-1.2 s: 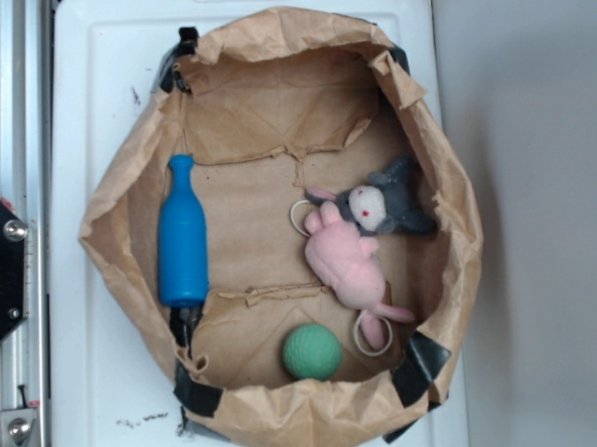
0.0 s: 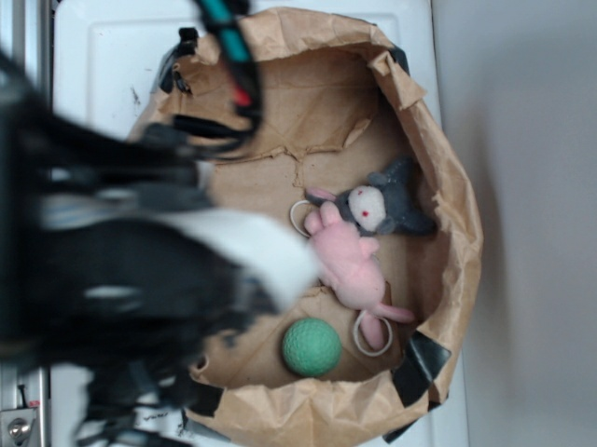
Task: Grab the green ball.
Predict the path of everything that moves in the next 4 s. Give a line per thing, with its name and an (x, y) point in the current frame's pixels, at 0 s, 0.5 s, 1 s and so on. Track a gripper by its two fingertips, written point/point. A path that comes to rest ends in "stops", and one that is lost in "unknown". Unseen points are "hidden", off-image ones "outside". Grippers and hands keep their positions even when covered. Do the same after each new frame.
green ball: (312, 347) (311, 343) (310, 345) hidden hidden hidden (312, 369) (315, 345) hidden
pink plush bunny: (349, 268) (349, 268) (349, 268) (349, 268) (349, 268) (350, 264) (353, 257) (350, 255) (354, 252)
gray plush animal: (383, 202) (383, 202) (383, 202) (380, 202) (377, 201) (377, 199) (379, 196) stops
robot's right gripper: (239, 181)/(211, 312) (384, 137)/(358, 252) (382, 137)/(348, 241) (366, 150)/(337, 247) (369, 267)/(327, 348) (385, 277)/(337, 357) (399, 250)/(353, 333) (376, 308)/(320, 382) (380, 355)/(326, 425)

